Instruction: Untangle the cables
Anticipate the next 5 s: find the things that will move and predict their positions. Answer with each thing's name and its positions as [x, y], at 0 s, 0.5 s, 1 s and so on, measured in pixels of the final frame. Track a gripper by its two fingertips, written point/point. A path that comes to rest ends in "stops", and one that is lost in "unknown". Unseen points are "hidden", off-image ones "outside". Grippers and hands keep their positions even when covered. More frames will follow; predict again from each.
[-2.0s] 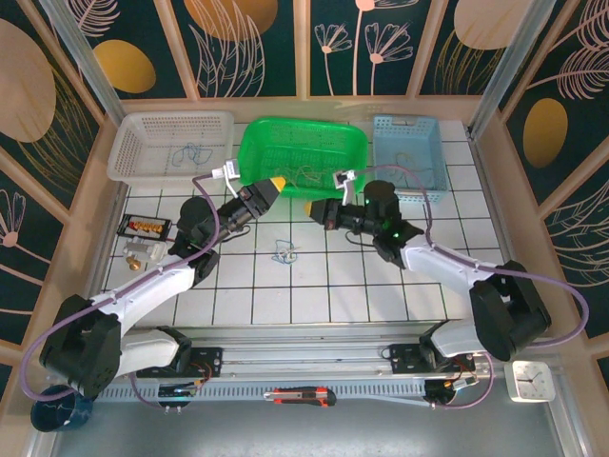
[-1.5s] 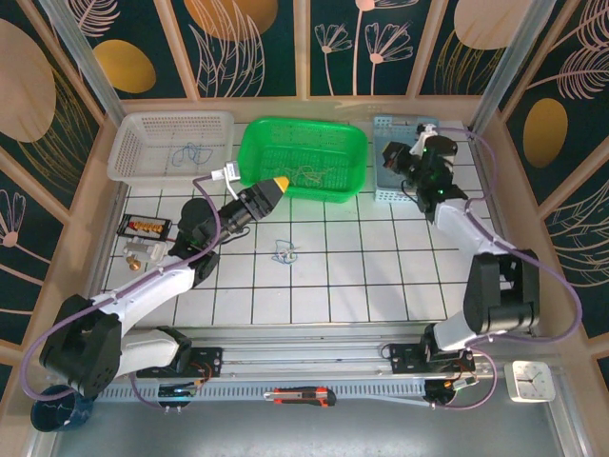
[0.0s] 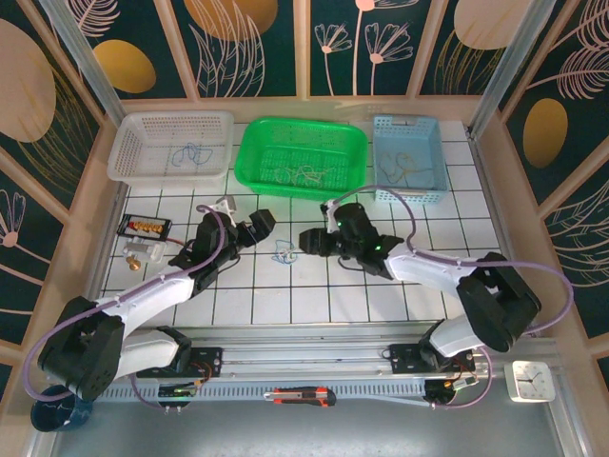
blue cable: [284, 252] [284, 252] [284, 252] [287, 244] [292, 224] [295, 205] [291, 187] [284, 180] [278, 180] [278, 182] [280, 185]
white cable: [286, 252] [286, 252] [287, 251] [289, 240] [294, 220] [299, 201] [299, 184] [294, 177] [289, 177] stops
robot's left gripper: [247, 227]/[270, 215] [237, 235]/[260, 222] [232, 233]/[255, 219] [244, 233]/[265, 222] [264, 226]/[276, 217] [270, 221]/[274, 208] [275, 208]/[274, 201] [276, 194]/[272, 189] [277, 189]/[272, 185] stops
robot's right gripper: [301, 239]/[313, 238] [287, 255]/[298, 254] [284, 253]/[289, 253] [297, 233]/[297, 233] [301, 222]/[301, 222] [305, 204]/[305, 204] [307, 180]/[307, 180] [300, 176]/[300, 176] [295, 178]/[295, 178] stops

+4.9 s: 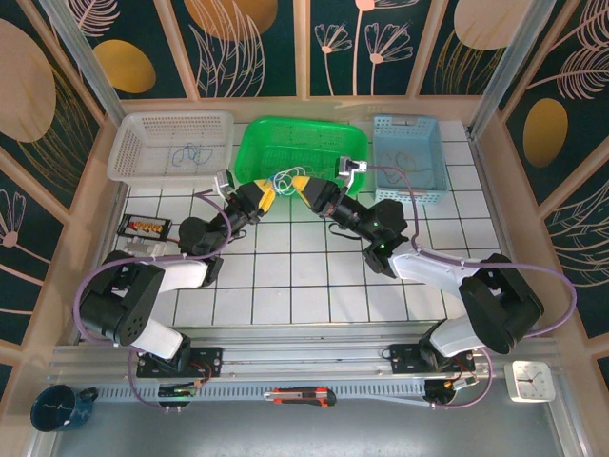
blue cable: [280, 185] [281, 185] [280, 186] [284, 189] [284, 182] [284, 176] [274, 174] [268, 172] [263, 169] [290, 177] [298, 180]
white cable: [288, 180] [289, 179] [288, 179] [294, 181] [293, 176] [291, 171] [284, 169] [281, 170] [278, 171] [320, 173] [345, 186]
robot's left gripper: [274, 185]/[271, 182] [275, 185]/[271, 181] [275, 184]/[273, 181] [271, 180]/[271, 180] [268, 180]/[264, 178] [276, 191]/[272, 185] [270, 183]/[265, 178] [271, 182]/[263, 176] [264, 176]/[264, 175] [266, 183]/[265, 183] [255, 169]/[255, 169]
robot's right gripper: [295, 180]/[295, 180] [295, 179]/[295, 179] [295, 179]/[295, 179] [303, 180]/[303, 180] [320, 177]/[320, 177] [302, 170]/[302, 170] [293, 167]/[292, 167] [285, 168]/[285, 168] [285, 170]/[285, 170] [337, 172]/[337, 172] [375, 185]/[375, 185]

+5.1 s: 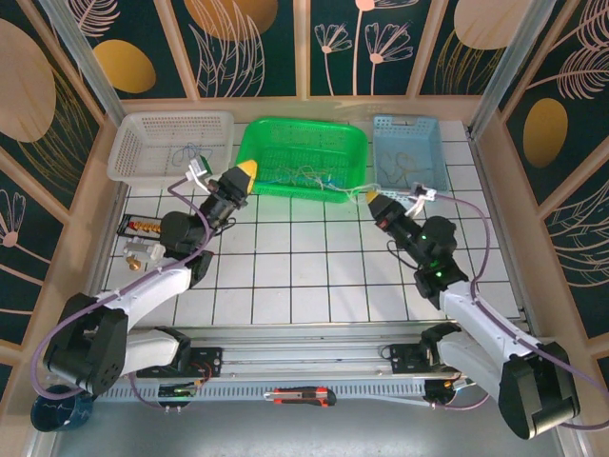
blue cable: [298, 180] [290, 190] [273, 167] [225, 118] [164, 59] [175, 88] [187, 139] [196, 155] stops
white cable: [348, 189] [333, 235] [340, 241] [344, 247] [346, 255] [343, 222] [340, 216] [339, 207] [332, 180] [318, 165] [313, 158]
robot's left gripper: [254, 163]/[254, 163] [241, 120]/[241, 120] [202, 80]/[202, 80] [155, 43]/[155, 43] [130, 19]/[130, 19] [147, 46]/[147, 45] [151, 66]/[151, 66] [144, 99]/[169, 82] [167, 109]/[187, 94] [254, 170]/[264, 159] [287, 176]/[291, 166]
robot's right gripper: [369, 194]/[369, 194] [355, 246]/[355, 246] [363, 252]/[363, 252] [365, 252]/[365, 252] [365, 250]/[365, 250] [354, 221]/[354, 221] [352, 214]/[352, 214] [352, 206]/[352, 206] [344, 178]/[344, 178] [332, 161]/[332, 161] [329, 153]/[329, 153]

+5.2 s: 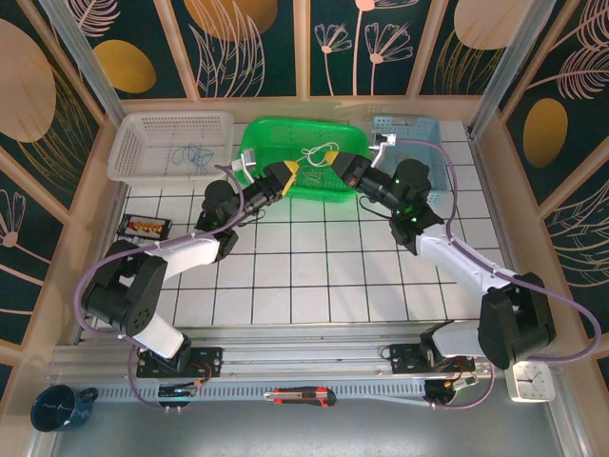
white cable: [313, 157] [317, 166] [305, 161] [301, 141] [296, 149] [289, 163] [297, 169] stops
robot's left gripper: [294, 173]/[296, 165] [291, 157]/[291, 157] [288, 150]/[288, 150] [272, 112]/[272, 112] [286, 99]/[287, 99] [285, 125]/[299, 121] [257, 116]/[284, 114] [182, 173]/[218, 167] [148, 215]/[185, 204] [151, 224]/[185, 214] [163, 209]/[197, 204]
robot's right gripper: [328, 155]/[328, 155] [343, 172]/[343, 172] [346, 177]/[346, 178] [354, 176]/[358, 180] [359, 178]/[366, 185] [368, 190]/[378, 196] [373, 197]/[397, 206] [405, 194]/[437, 207] [416, 207]/[450, 219] [413, 211]/[447, 218] [414, 201]/[447, 207]

